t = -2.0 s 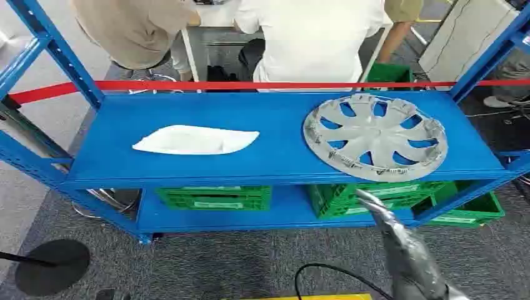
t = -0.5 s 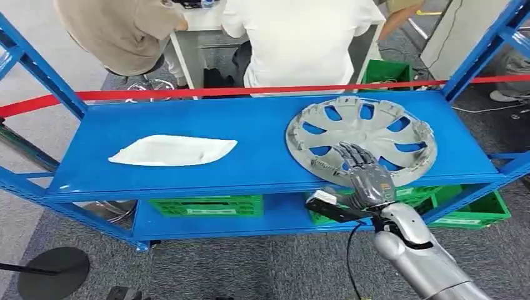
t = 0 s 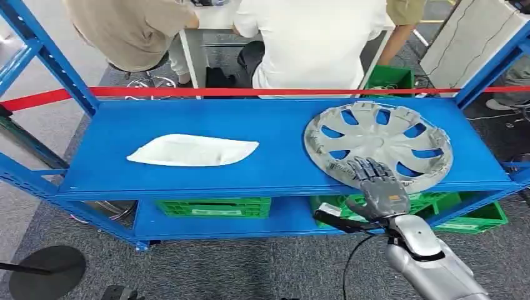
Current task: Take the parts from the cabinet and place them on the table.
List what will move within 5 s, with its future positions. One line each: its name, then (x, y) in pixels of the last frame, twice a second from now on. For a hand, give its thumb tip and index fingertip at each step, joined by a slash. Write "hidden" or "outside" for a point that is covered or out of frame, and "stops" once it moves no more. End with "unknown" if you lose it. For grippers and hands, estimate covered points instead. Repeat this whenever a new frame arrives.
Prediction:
grey plastic hubcap: (378, 147) (369, 146) (373, 149) (382, 157) (388, 163) (352, 167) (240, 278) (190, 288) (161, 292) (153, 236) (161, 235)
right robot hand: (346, 201)/(348, 162) (352, 189)/(357, 166) (357, 186)/(365, 172) (362, 191)/(367, 178) (393, 201)/(398, 174) (425, 214)/(432, 177) (383, 269)/(388, 232) (337, 289)/(328, 263) (325, 290)/(294, 257) (319, 264)/(302, 220) (323, 260)/(305, 209)

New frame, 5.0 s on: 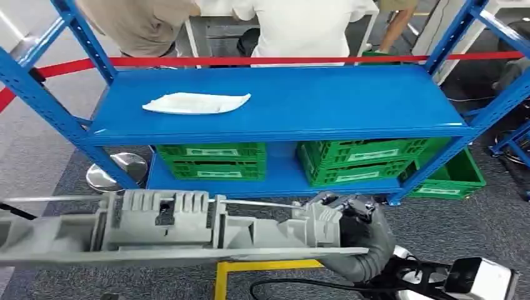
grey plastic hubcap: (161, 235) (153, 272) (159, 280) (161, 281) (161, 276) (163, 269) (171, 267) (180, 265) (197, 257) (253, 226) (308, 195)
right robot hand: (323, 260)/(305, 209) (323, 288)/(286, 229) (317, 294)/(270, 245) (318, 297)/(266, 252) (328, 295)/(271, 256) (346, 289)/(292, 253) (357, 291)/(308, 248) (368, 293)/(324, 243) (383, 292)/(350, 237) (414, 281)/(413, 229) (445, 269)/(476, 221)

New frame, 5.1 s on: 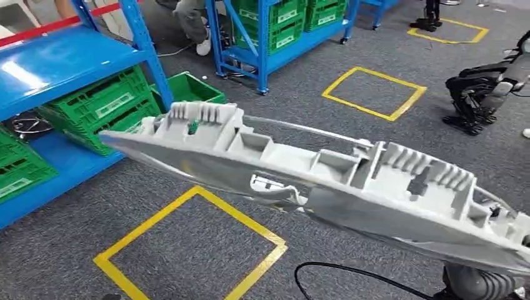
grey plastic hubcap: (319, 189) (300, 217) (281, 244) (265, 260) (254, 259) (235, 269) (270, 245) (267, 242) (250, 242) (235, 257) (217, 267)
right robot hand: (451, 267)/(489, 220) (451, 280)/(469, 235) (451, 292)/(450, 250) (453, 299)/(441, 261) (447, 299)/(435, 261) (438, 299)/(425, 267) (435, 299)/(423, 255) (433, 297)/(419, 251) (424, 298)/(408, 251) (422, 299)/(406, 257) (416, 299)/(399, 259)

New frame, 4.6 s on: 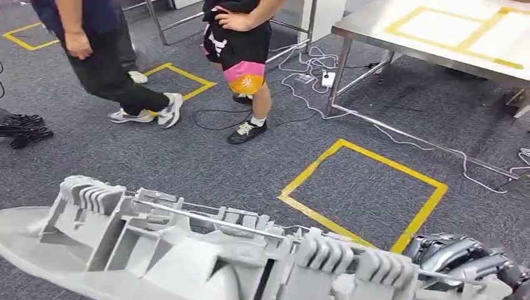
grey plastic hubcap: (232, 261) (214, 269) (210, 264) (213, 259) (204, 272) (205, 267) (207, 262) (211, 257) (216, 252) (217, 252) (214, 257)
right robot hand: (422, 299)/(407, 259) (415, 299)/(397, 260) (412, 299)/(394, 257) (412, 299)/(394, 255) (410, 299)/(390, 260) (410, 299)/(390, 260) (410, 299)/(390, 260) (410, 299)/(391, 258) (410, 299)/(391, 256) (409, 299)/(390, 255) (406, 299)/(386, 255)

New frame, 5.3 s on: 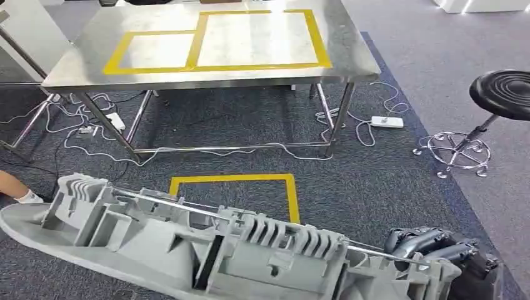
grey plastic hubcap: (219, 250) (211, 259) (210, 258) (208, 261) (211, 261) (214, 261) (217, 263) (219, 266) (219, 267) (232, 267) (331, 225)
right robot hand: (406, 299)/(387, 253) (406, 299)/(386, 255) (406, 299)/(387, 253) (406, 299)/(386, 255) (408, 299)/(389, 256) (410, 299)/(391, 257) (413, 299)/(394, 259) (417, 299)/(398, 260) (420, 299)/(400, 260) (435, 299)/(417, 252) (480, 269)/(462, 212)

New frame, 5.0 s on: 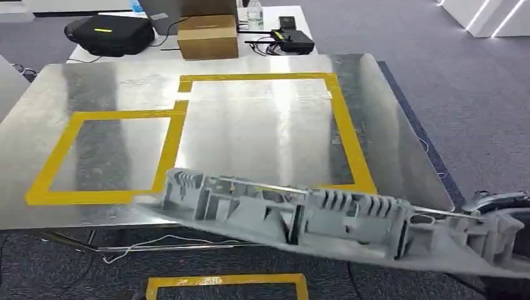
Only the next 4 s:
grey plastic hubcap: (331, 225) (386, 170) (375, 149) (322, 152) (269, 155) (257, 153) (273, 148) (287, 150) (295, 151)
right robot hand: (480, 269)/(462, 212) (458, 199)/(451, 167) (417, 174)/(412, 152) (362, 178)/(354, 158) (308, 182)/(296, 163) (291, 182)/(279, 165) (300, 180)/(289, 164) stops

